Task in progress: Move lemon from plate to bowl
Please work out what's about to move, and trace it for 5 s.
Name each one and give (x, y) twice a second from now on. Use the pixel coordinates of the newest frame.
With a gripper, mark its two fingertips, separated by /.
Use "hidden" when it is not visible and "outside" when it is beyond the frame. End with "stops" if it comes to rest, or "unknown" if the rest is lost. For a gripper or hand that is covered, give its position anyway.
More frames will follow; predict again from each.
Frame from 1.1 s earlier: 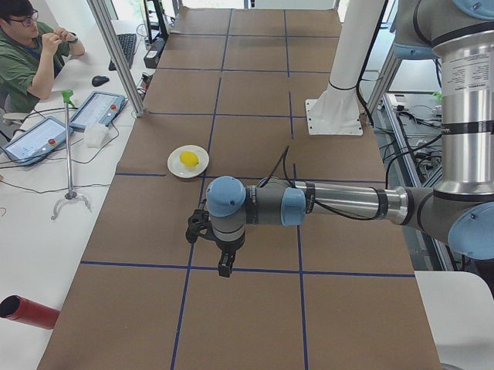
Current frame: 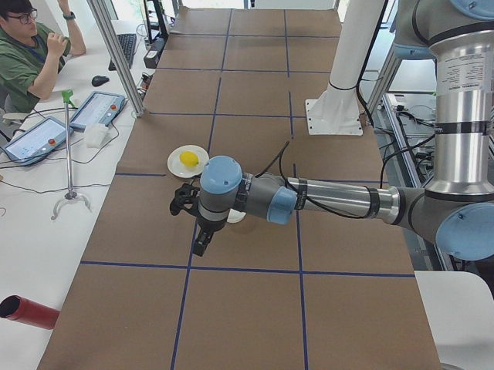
yellow lemon: (189, 159) hidden hidden hidden (189, 159) (189, 159) (186, 159) (182, 160) (191, 174) (201, 188) (214, 201)
black robot gripper: (198, 255)/(203, 244) (177, 214)/(183, 204) (175, 191)/(179, 183) (175, 171)/(178, 164) (177, 159)/(179, 153) (181, 164)/(183, 157) (180, 166)/(183, 159) (177, 167)/(180, 160) (190, 182)/(191, 173) (203, 197)/(204, 187) (218, 211)/(218, 200)

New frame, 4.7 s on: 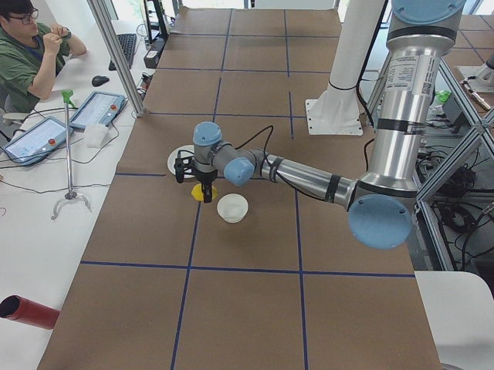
yellow lemon: (204, 193) (219, 204) (224, 207) (228, 208) (230, 209) (231, 210) hidden hidden hidden hidden hidden
black robot gripper: (208, 202)/(208, 191) (223, 215)/(223, 203) (228, 217)/(227, 205) (231, 217)/(230, 205) (229, 221)/(229, 209) (216, 233)/(218, 221) (214, 252)/(217, 239) (218, 274)/(222, 261) (221, 288)/(225, 275) stops

